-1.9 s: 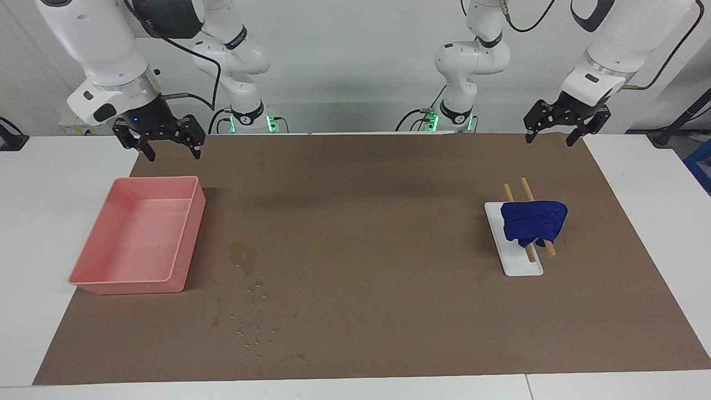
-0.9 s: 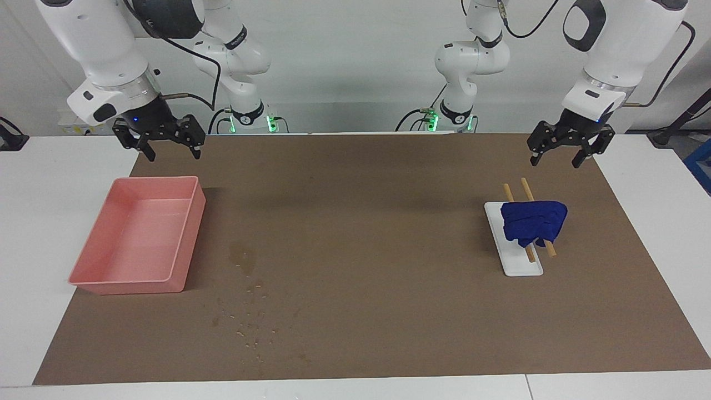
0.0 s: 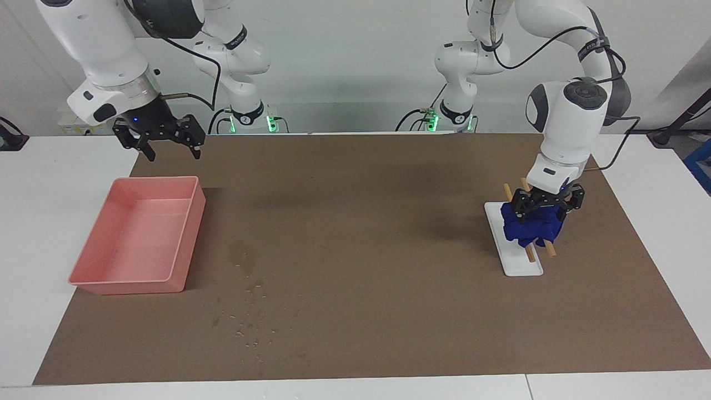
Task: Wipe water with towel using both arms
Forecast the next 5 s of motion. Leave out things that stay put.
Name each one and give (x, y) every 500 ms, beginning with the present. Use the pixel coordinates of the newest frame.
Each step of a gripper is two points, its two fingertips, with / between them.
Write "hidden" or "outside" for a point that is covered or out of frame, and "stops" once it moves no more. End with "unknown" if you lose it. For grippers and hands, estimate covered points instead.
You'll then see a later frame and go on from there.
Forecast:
blue towel: (533, 221) (533, 222) (533, 223) (529, 220) (510, 209) (467, 196) (449, 171) (420, 167) (395, 176) (391, 180) (388, 180)
left gripper: (152, 160)/(198, 158) (152, 160)/(198, 158) (152, 160)/(198, 158) (152, 160)/(198, 158) (152, 160)/(198, 158) (152, 160)/(198, 158) (152, 160)/(198, 158) (152, 160)/(198, 158) (154, 156)/(200, 153) (193, 156)/(235, 152) (278, 170)/(307, 168)
right gripper: (522, 219)/(561, 220) (526, 224)/(560, 224) (533, 224)/(552, 224) (535, 218)/(542, 220) (520, 201)/(525, 205) (489, 191)/(492, 194) (474, 160)/(477, 165) (444, 153)/(448, 158) (418, 161)/(421, 166) (412, 164)/(415, 168) (409, 164)/(412, 168)

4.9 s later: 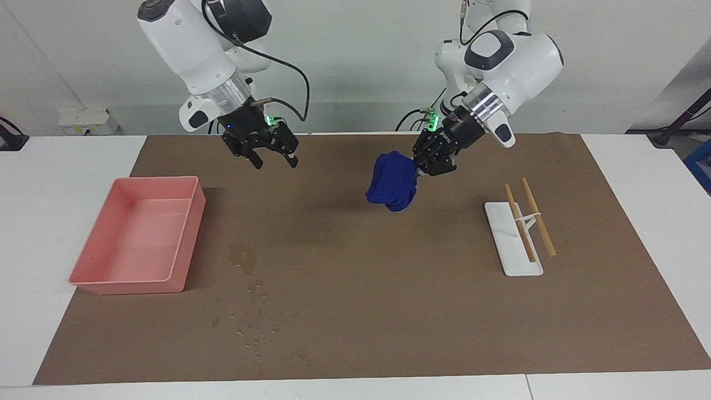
blue towel: (392, 181) (375, 178) (368, 177) (357, 174) (352, 174) (349, 171) (303, 183) (269, 208) (235, 233) (238, 242) (242, 252)
left gripper: (259, 168)/(294, 167) (335, 177)/(345, 173) (363, 183)/(366, 175) (365, 187)/(367, 178) (360, 185)/(362, 180) (358, 181)/(360, 177) (308, 186)/(312, 183) (271, 211)/(276, 209) (235, 237)/(241, 235) (240, 245)/(247, 243) (243, 255)/(249, 253)
right gripper: (413, 164)/(417, 169) (396, 161)/(400, 165) (388, 158)/(392, 163) (378, 155)/(381, 159) (373, 154)/(377, 159) (365, 153)/(374, 172) (409, 181)/(415, 186) (463, 176)/(484, 181) (517, 168)/(554, 175) (525, 167)/(564, 171) (526, 166)/(564, 168)

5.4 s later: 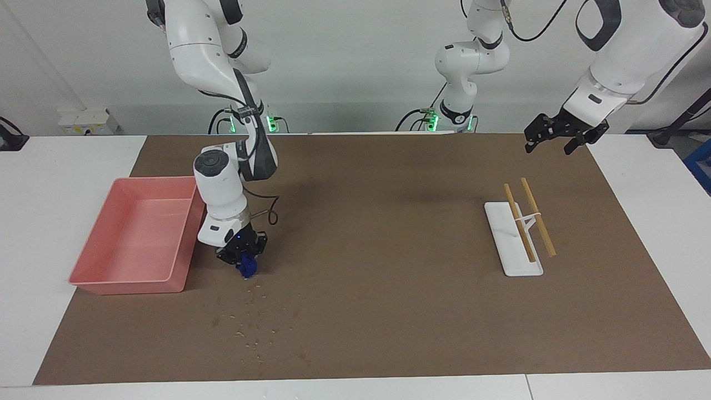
blue towel: (244, 260) (250, 262) (255, 264) (259, 266) (265, 272) (266, 290) (255, 300) (252, 305) (258, 306) (264, 295) (268, 281)
left gripper: (244, 264)/(251, 262) (252, 267)/(259, 265) (260, 270)/(266, 267) (267, 272)/(273, 269) (270, 276)/(277, 274) (265, 293)/(272, 290) (252, 304)/(259, 302) (247, 309)/(254, 307) (255, 308)/(262, 306) (267, 299)/(273, 296) (279, 284)/(286, 281)

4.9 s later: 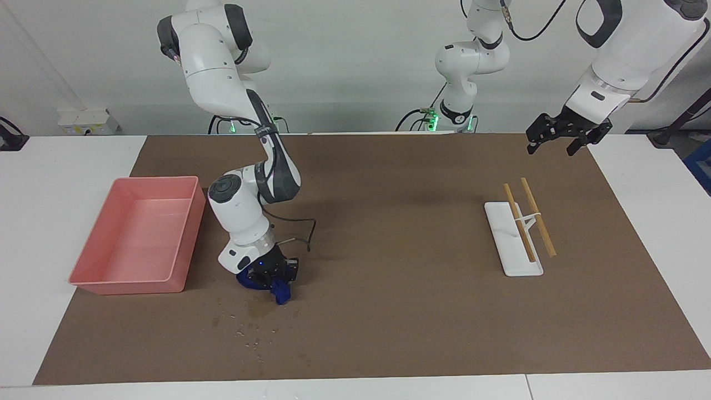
blue towel: (267, 284) (272, 270) (284, 250) (283, 238) (288, 219) (301, 216) (297, 255) (286, 281) (289, 279) (279, 286) (260, 300)
left gripper: (277, 288)/(283, 286) (287, 272)/(292, 268) (297, 246)/(302, 243) (296, 234)/(300, 231) (299, 216)/(303, 213) (310, 212)/(315, 209) (299, 254)/(306, 250) (287, 282)/(293, 279) (293, 277)/(299, 274) (278, 287)/(284, 284) (257, 302)/(264, 300)

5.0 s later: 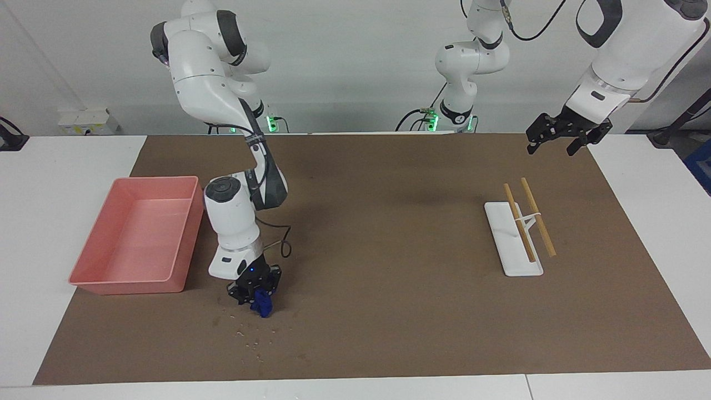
blue towel: (260, 300) (248, 307) (235, 294) (188, 238) (141, 203) (131, 213) (163, 242) stops
left gripper: (257, 302)/(263, 300) (244, 310)/(251, 308) (228, 294)/(235, 291) (179, 235)/(186, 231) (131, 197)/(138, 194) (116, 205)/(128, 200) (125, 212)/(158, 197) (145, 191)/(187, 173) (188, 160)/(229, 150) (187, 159)/(230, 153) (183, 152)/(228, 149)

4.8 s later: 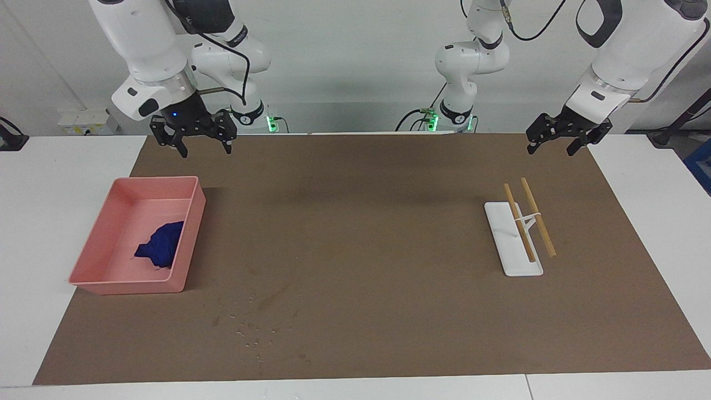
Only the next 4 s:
left gripper: (184, 157)/(229, 153) (181, 145)/(227, 141) (179, 146)/(224, 143) (178, 144)/(223, 142) (176, 142)/(221, 140) (171, 141)/(215, 139) (168, 136)/(212, 134) stops

